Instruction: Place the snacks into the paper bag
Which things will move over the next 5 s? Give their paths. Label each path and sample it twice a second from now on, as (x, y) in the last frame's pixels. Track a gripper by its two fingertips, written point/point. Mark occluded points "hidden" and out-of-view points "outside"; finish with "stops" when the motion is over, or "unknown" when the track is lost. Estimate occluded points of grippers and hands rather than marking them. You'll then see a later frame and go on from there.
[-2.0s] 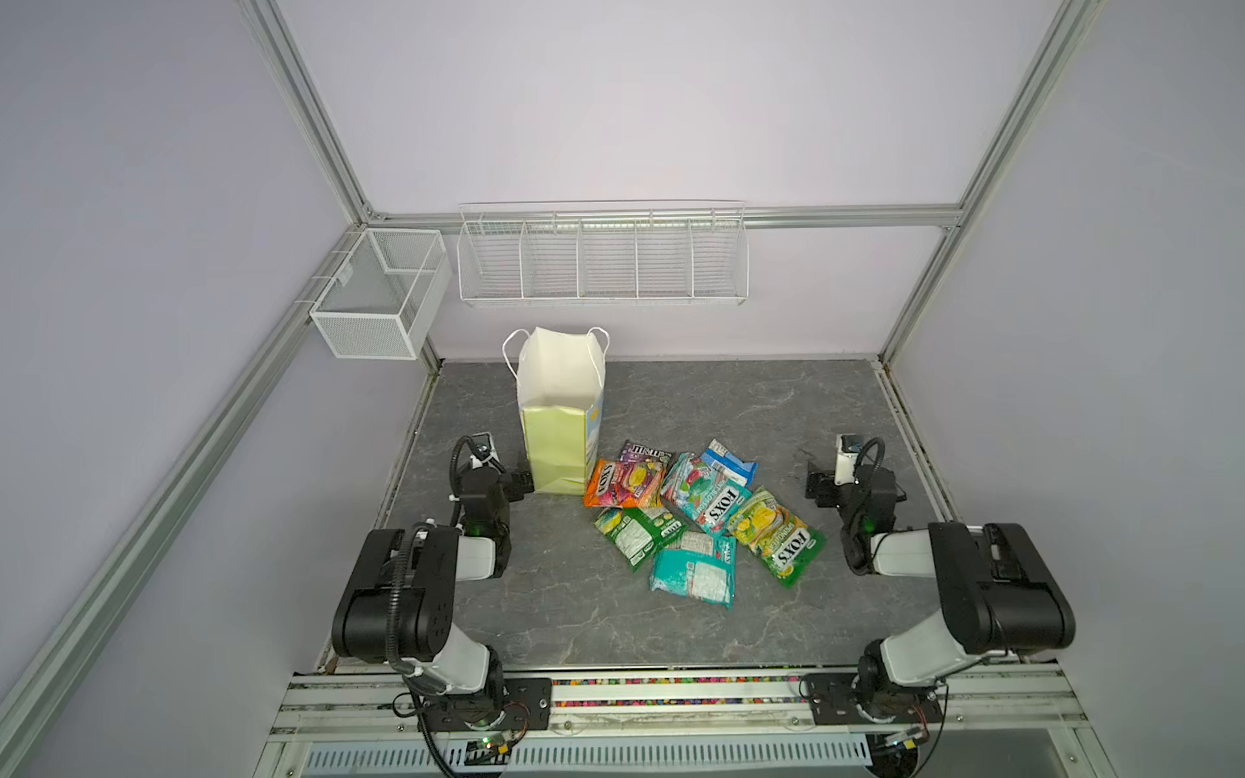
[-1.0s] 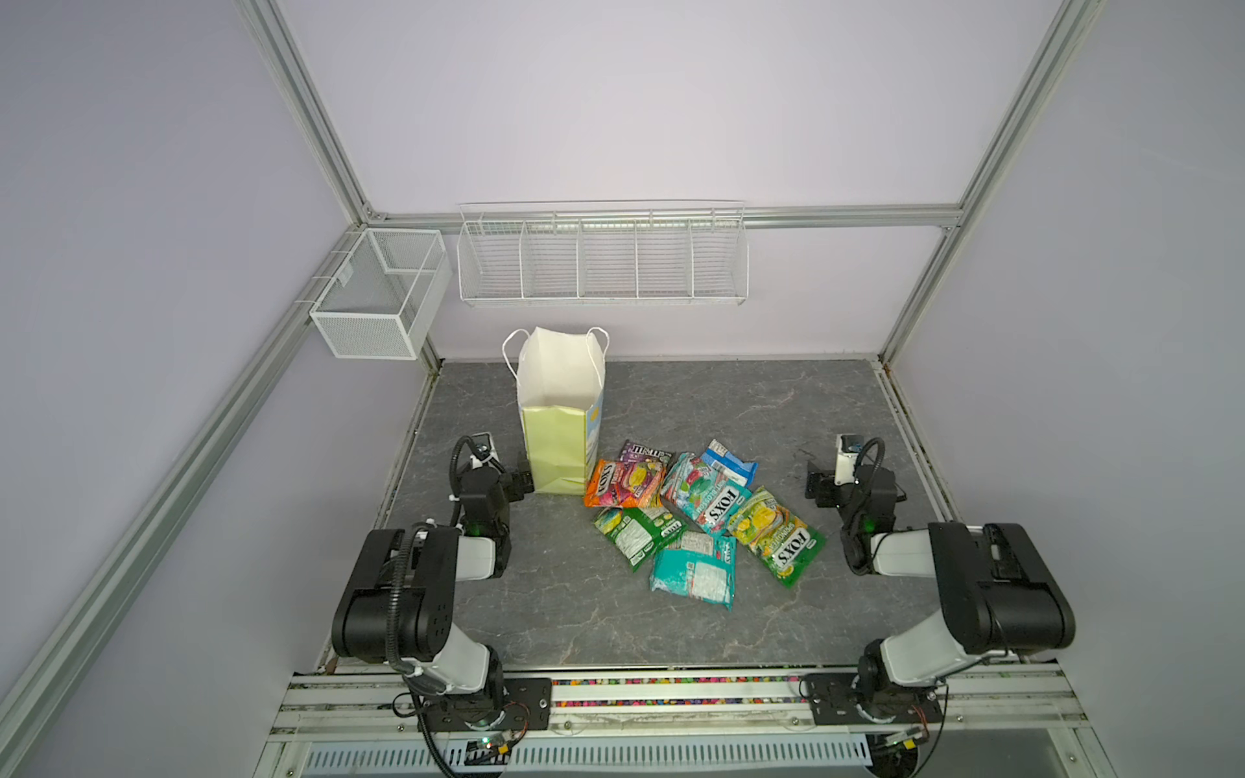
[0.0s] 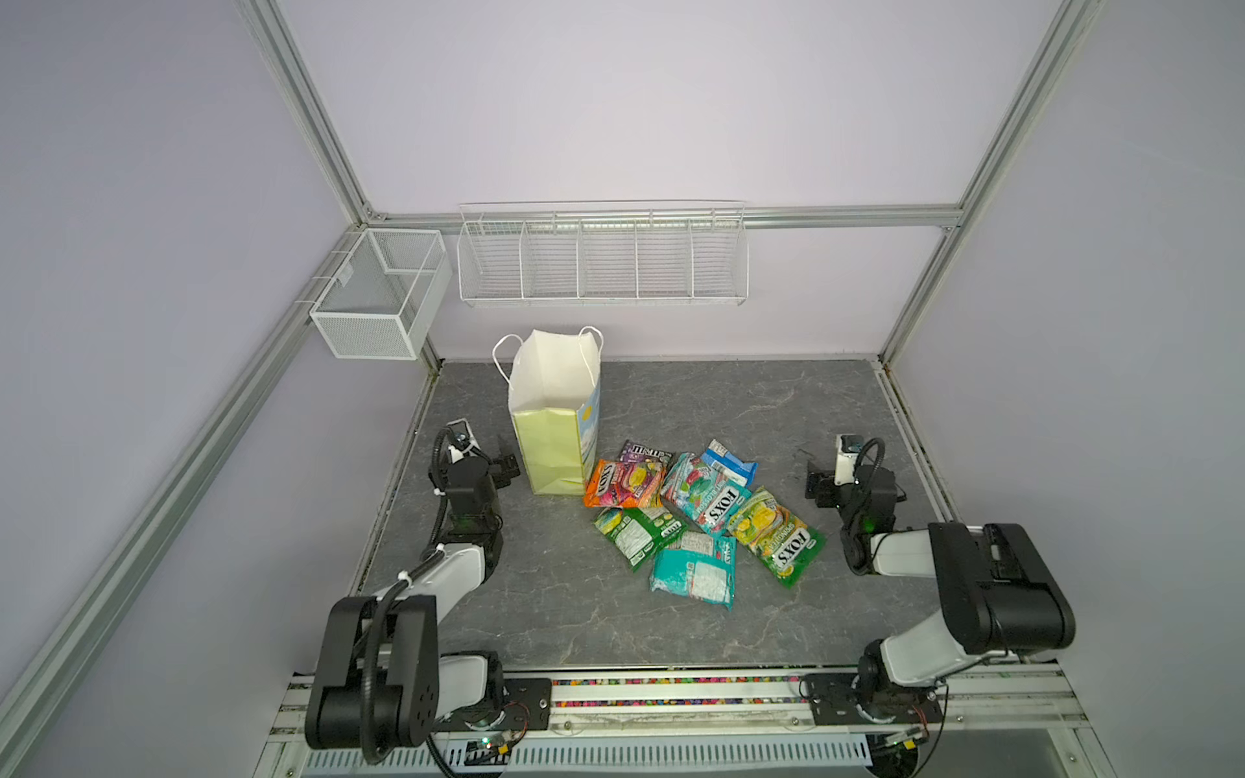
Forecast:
robot's left gripper: (447, 453)/(498, 438) (411, 435)/(468, 408) (428, 463)/(488, 442) (449, 472)/(507, 456) (458, 470)/(514, 455) (466, 424)/(520, 408) (475, 408)/(528, 393) (476, 400)/(529, 383) (479, 385)/(531, 368) (490, 373)/(537, 360) (497, 375)/(538, 366)
robot's right gripper: (813, 463)/(855, 464) (818, 411)/(863, 410) (815, 461)/(856, 471) (788, 481)/(823, 489) (774, 489)/(806, 495) (757, 491)/(790, 494) (737, 485)/(771, 483) (733, 489)/(768, 487) (748, 493)/(783, 489) stops

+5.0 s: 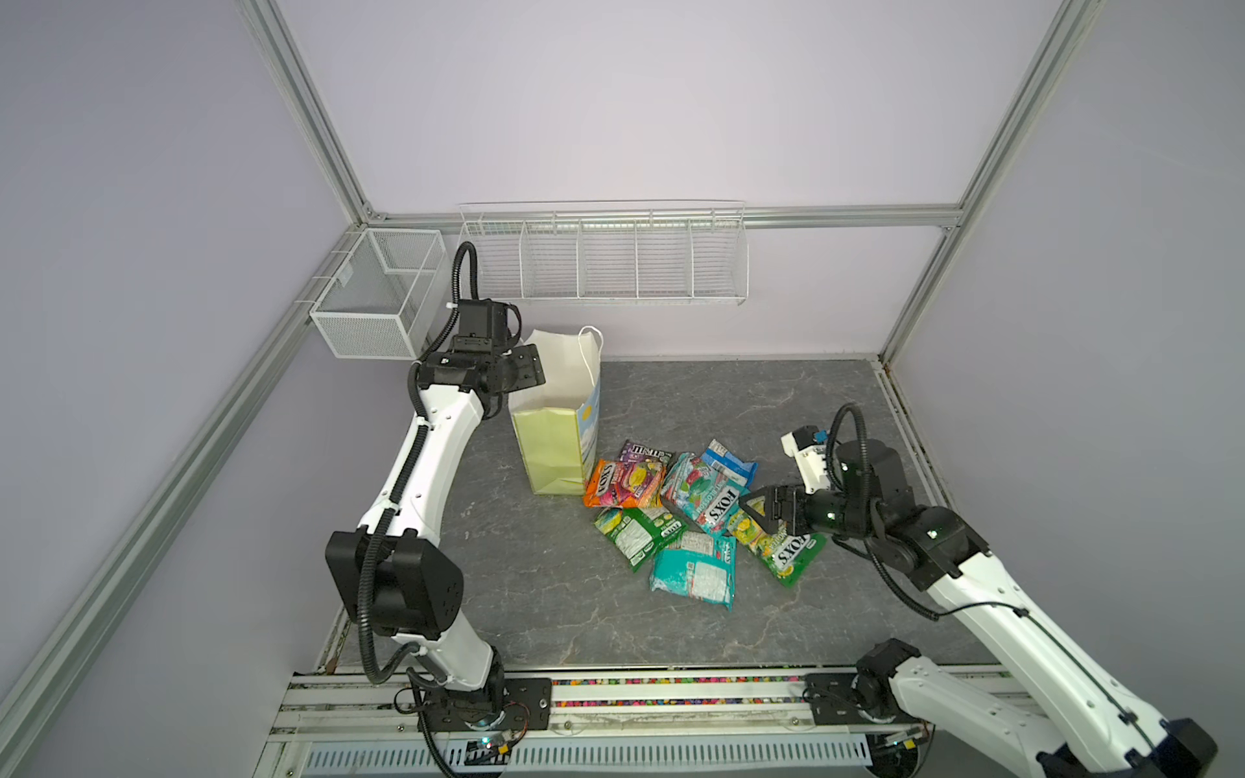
white and light green paper bag: (556, 412) (554, 412) (549, 409) (544, 406) (536, 410) (523, 424) (516, 443) (512, 467) (525, 484) (539, 488) (540, 490)
robot's left gripper: (497, 375)/(538, 366) (507, 376)/(533, 370) (519, 372)/(521, 372) (514, 371)/(516, 371) (490, 365)/(493, 365) (475, 388)/(477, 387) (469, 409)/(472, 408) (466, 431)/(468, 430) (475, 447)/(478, 447) (492, 453)/(494, 453) (494, 456)/(496, 456)
robot's right gripper: (741, 498)/(775, 494) (741, 506)/(776, 501) (742, 509)/(777, 503) (742, 509)/(777, 503) (742, 509)/(778, 503) (744, 510)/(780, 506) (742, 514)/(778, 511) (733, 520)/(767, 515) (718, 523)/(754, 523) (705, 529)/(741, 535) (684, 524)/(715, 531)

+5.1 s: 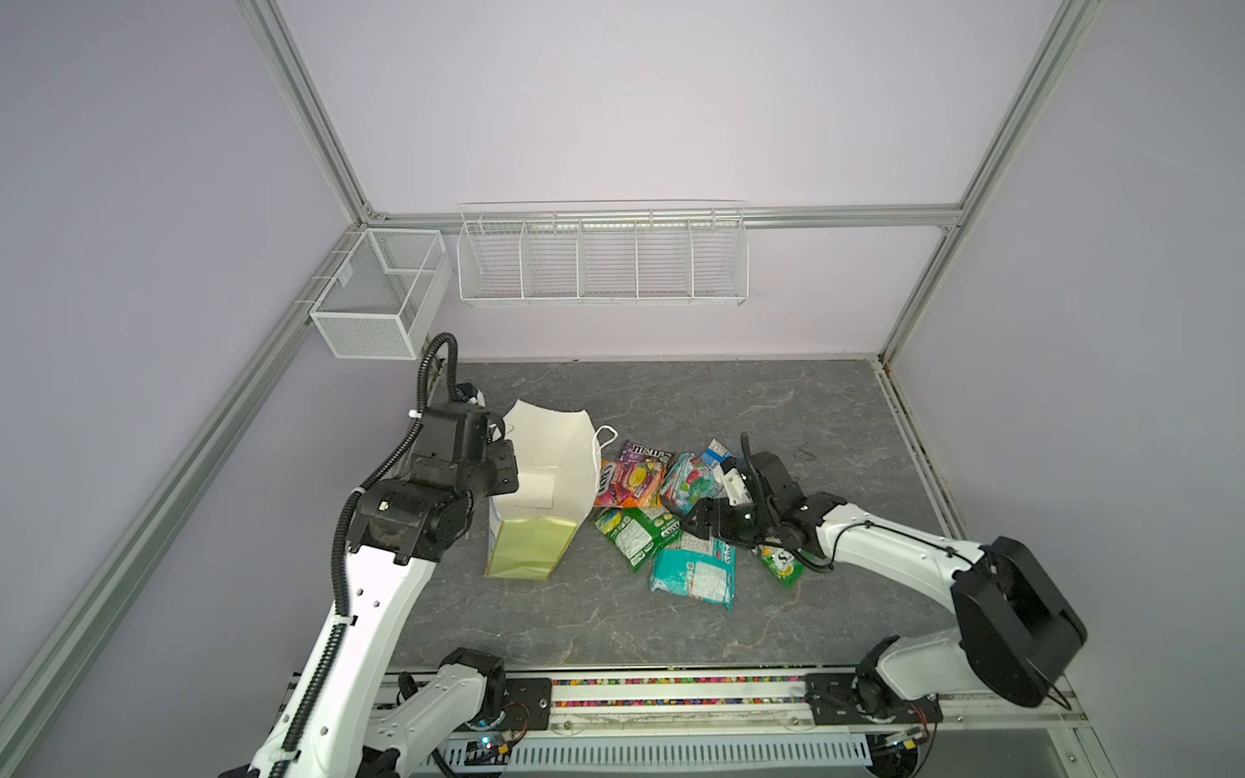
green snack packet: (638, 531) (638, 531) (638, 531) (632, 533) (637, 534) (663, 533) (690, 532) (706, 515) (717, 497) (717, 486) (697, 486)
robot's left gripper: (493, 456)/(495, 456) (497, 456)/(499, 456) (504, 459)/(506, 459) (506, 460)/(509, 459) (508, 453)/(510, 453) (516, 451)/(518, 451) (526, 453)/(528, 453) stops
robot's right gripper: (679, 521)/(709, 528) (666, 515)/(690, 522) (657, 518)/(677, 524) (658, 521)/(665, 523) (662, 520)/(663, 520) (676, 510)/(677, 510) (702, 504)/(704, 504) (719, 484)/(721, 483) (733, 465)/(735, 465) (734, 456)/(735, 455) (710, 453)/(710, 452)

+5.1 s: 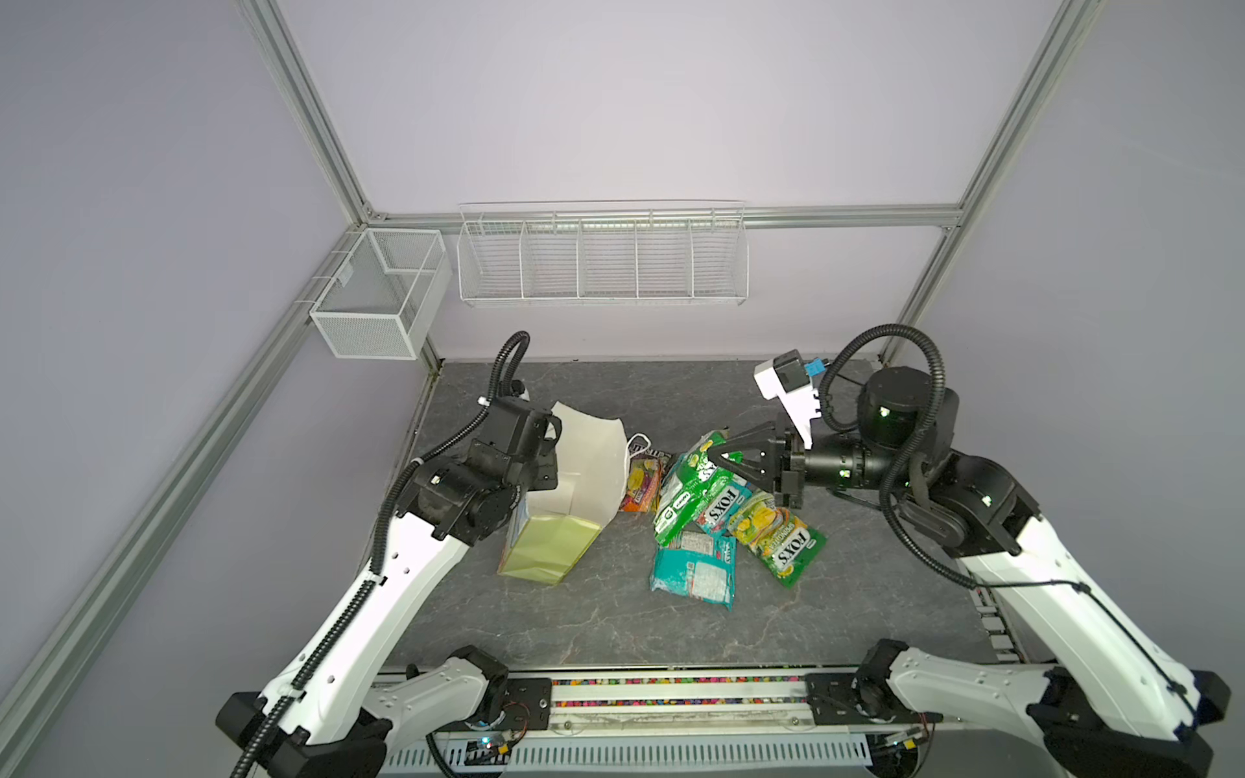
green snack packet: (693, 486) (669, 471) (642, 457) (619, 455) (605, 461) (602, 474) (594, 487) (589, 496) (590, 499) (596, 502) (598, 511)
robot's right gripper: (708, 453)/(709, 452) (679, 434)/(679, 433) (649, 420)/(649, 419) (620, 411)/(621, 411) (606, 423)/(606, 423) (603, 442)/(603, 441) (593, 456)/(593, 455) (584, 463)/(585, 463) stops

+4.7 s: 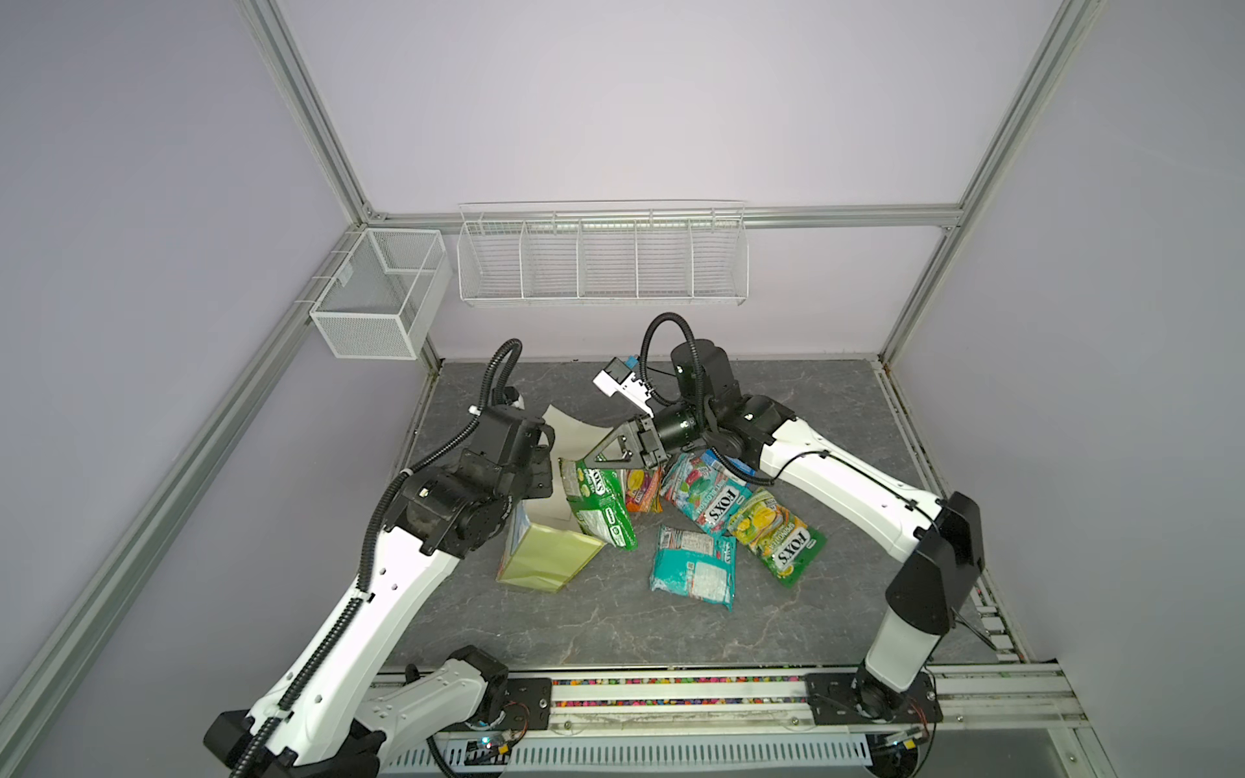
green snack packet: (599, 504) (593, 516) (574, 525) (574, 525) (574, 525) (574, 524) (577, 520) (576, 518) (568, 516) stops
robot's right gripper: (582, 464)/(582, 463) (579, 464)/(583, 451) (614, 446)/(628, 425) (664, 455)/(692, 442) (685, 465)/(714, 453) (705, 469)/(740, 461) (719, 487)/(754, 480) (720, 503)/(754, 498) (717, 514)/(750, 509) (707, 518)/(739, 513) (698, 515)/(731, 511)

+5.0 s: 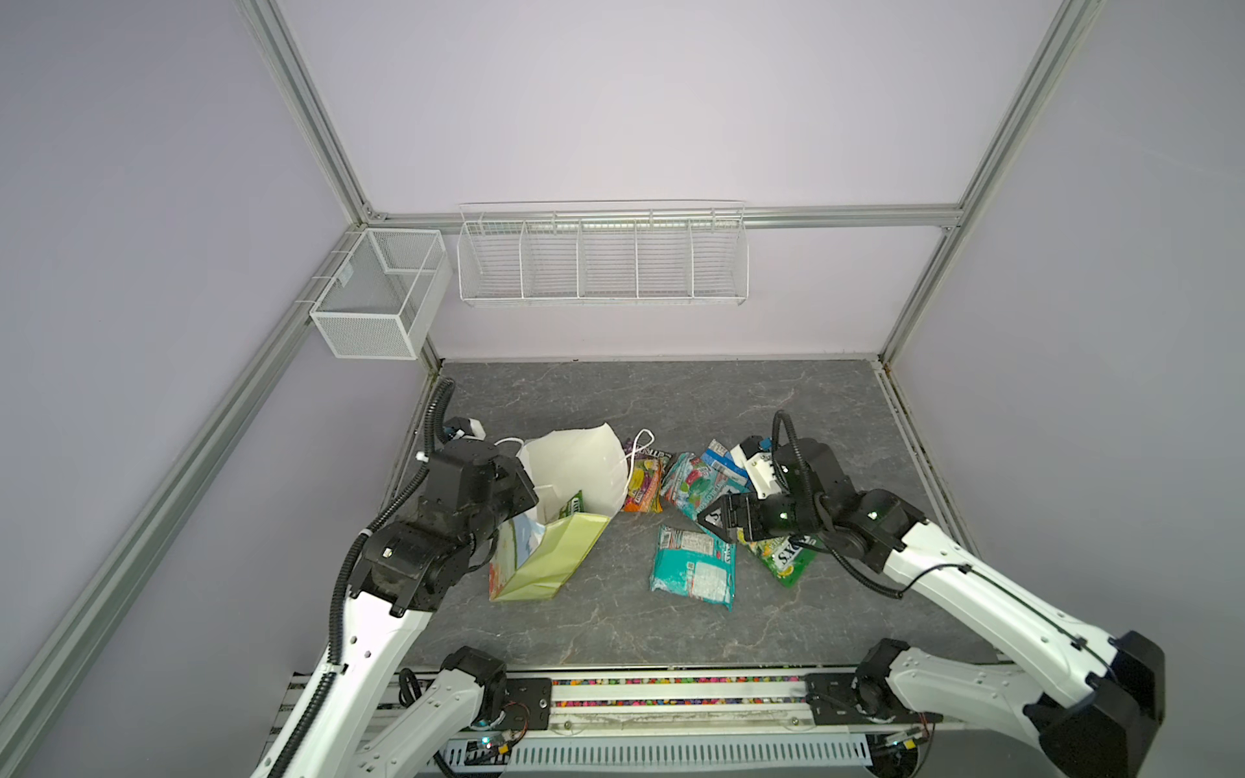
robot's left gripper: (520, 474)/(522, 473) (520, 474)/(522, 473) (521, 475)/(523, 474) (521, 477)/(523, 476) (522, 478)/(524, 478) (524, 463)/(526, 463) (537, 450)/(539, 450) stops
robot's right gripper: (698, 515)/(731, 511) (694, 514)/(726, 510) (696, 515)/(728, 510) (686, 514)/(719, 512) (666, 506)/(698, 510) (656, 507)/(686, 515) (648, 497)/(674, 505) (644, 494)/(667, 503) (639, 491)/(658, 499) (635, 485)/(650, 491) (639, 488)/(644, 490)

